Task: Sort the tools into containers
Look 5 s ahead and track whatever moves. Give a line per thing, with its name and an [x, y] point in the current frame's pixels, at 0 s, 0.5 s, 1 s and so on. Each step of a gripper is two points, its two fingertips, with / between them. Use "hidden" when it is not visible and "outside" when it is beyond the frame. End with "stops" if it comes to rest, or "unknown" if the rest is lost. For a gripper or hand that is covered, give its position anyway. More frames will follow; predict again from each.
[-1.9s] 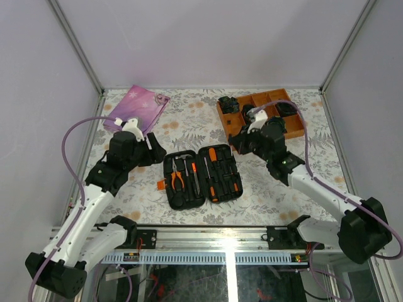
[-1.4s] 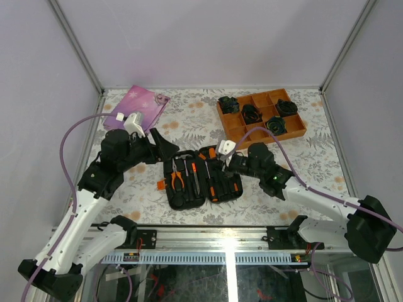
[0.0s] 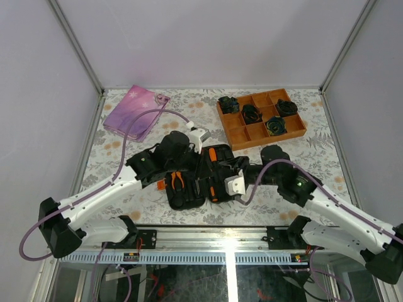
small orange and black screwdriver: [218, 163] [225, 154] [227, 146] [219, 153] [215, 152] [222, 152] [237, 165] [231, 176] [227, 179] stops
robot's left gripper: [210, 172]/[212, 173] [199, 165]/[201, 165] [202, 157]/[203, 158] [205, 156]/[206, 157] [206, 157]/[208, 158] [195, 160]/[209, 165] [170, 159]/[186, 157] [150, 162]/[164, 155] stops
robot's right gripper: [220, 173]/[219, 164] [228, 152]/[237, 143] [227, 143]/[234, 149] [210, 145]/[214, 151] [207, 147]/[207, 147] [223, 149]/[223, 149] [237, 160]/[237, 160] [228, 173]/[229, 173] [227, 173]/[227, 173] [226, 177]/[226, 177] [225, 180]/[226, 180]

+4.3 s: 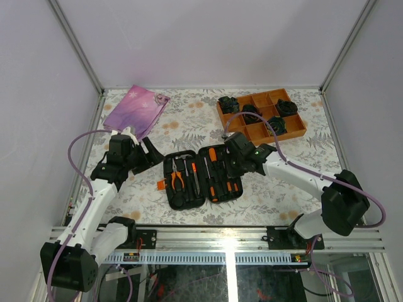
robot's left gripper: [150, 164]/[164, 157] [151, 163]/[165, 157] [152, 163]/[165, 157] [152, 163]/[165, 157] [152, 163]/[166, 157] [152, 163]/[166, 157] [153, 163]/[166, 157] [154, 164]/[167, 157] [153, 164]/[166, 157] [151, 165]/[164, 157] [153, 173]/[165, 163]
robot's right gripper: [226, 175]/[226, 175] [225, 179]/[225, 179] [225, 180]/[226, 180] [227, 179]/[232, 178] [227, 178]/[229, 177] [226, 180]/[227, 180] [227, 180]/[227, 180] [227, 181]/[227, 181] [226, 179]/[228, 179] [238, 161]/[243, 160] [228, 175]/[230, 175]

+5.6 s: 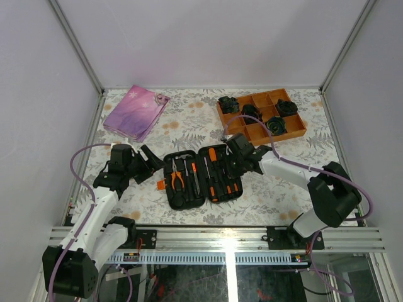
robot's right gripper: [225, 177]/[226, 177] [225, 178]/[225, 178] [225, 175]/[225, 175] [226, 178]/[227, 178] [226, 178]/[226, 178] [224, 181]/[224, 181] [222, 182]/[222, 182] [216, 167]/[221, 164] [243, 160]/[255, 158] [233, 169]/[244, 168] [230, 171]/[238, 172]

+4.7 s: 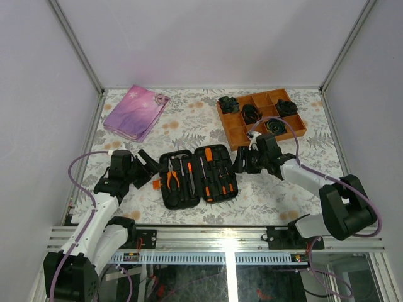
black tool case: [198, 177] [200, 177] [204, 177] [212, 180] [214, 181] [216, 181] [216, 181] [216, 181] [216, 181] [217, 178] [211, 176]
small orange and black screwdriver: [222, 183] [225, 183] [229, 183] [236, 188] [238, 190] [240, 191] [240, 191] [240, 191] [240, 190] [241, 186] hidden
robot's left gripper: [151, 177]/[163, 166] [153, 177]/[164, 167] [153, 177]/[164, 168] [160, 181]/[169, 174] [169, 183]/[175, 180] [170, 181]/[173, 179] [170, 180]/[173, 179] [172, 178]/[174, 177] [177, 179]/[178, 178] stops
robot's right gripper: [231, 170]/[241, 170] [228, 170]/[234, 171] [236, 171]/[239, 171] [245, 177]/[248, 177] [248, 179]/[251, 179] [248, 179]/[251, 179] [248, 179]/[251, 179] [248, 179]/[251, 179] [248, 179]/[251, 179] [249, 173]/[252, 173] [240, 165]/[244, 164]

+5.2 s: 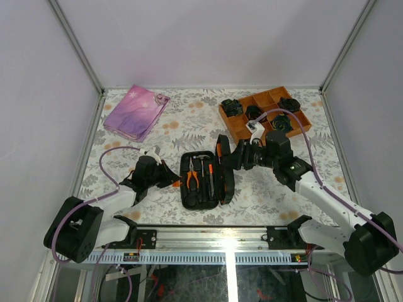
black tool case: [207, 175] [205, 176] [208, 178] [218, 181] [219, 181] [217, 181] [216, 179] [214, 175] [207, 175] [202, 177] [200, 179]
small orange and black screwdriver: hidden hidden hidden [242, 191] [242, 191] [241, 191] [239, 188] [235, 181] hidden hidden hidden
robot's left gripper: [179, 177]/[180, 177] [179, 180]/[179, 180] [175, 180]/[175, 180] [175, 181]/[175, 181] [175, 183]/[176, 182] [176, 183]/[177, 183] [178, 181]/[178, 181] [179, 179]/[179, 179] [179, 179]/[180, 179] [179, 180]/[179, 180] [169, 177]/[170, 177]
robot's right gripper: [222, 162]/[228, 161] [202, 160]/[209, 158] [203, 150]/[213, 148] [248, 151]/[258, 152] [264, 174]/[266, 175] [254, 180]/[254, 180] [251, 178]/[251, 178] [247, 163]/[247, 163] [228, 160]/[228, 160] [205, 164]/[205, 164] [190, 163]/[195, 162]

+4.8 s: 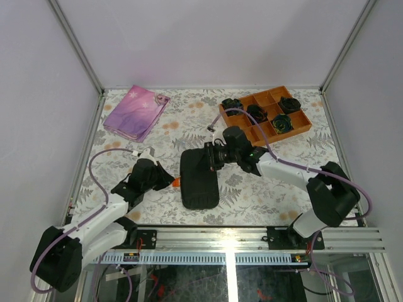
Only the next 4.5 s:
robot's left gripper: [173, 178]/[173, 178] [166, 179]/[175, 176] [166, 181]/[182, 174] [166, 184]/[178, 177] [170, 185]/[176, 181] [175, 183]/[179, 181] [176, 183]/[179, 182] [177, 182]/[179, 181] [177, 181]/[180, 180] [179, 179]/[182, 178]
robot's right gripper: [194, 169]/[196, 168] [199, 160]/[214, 155] [203, 177]/[220, 175] [202, 177]/[216, 175] [206, 175]/[219, 173] stops

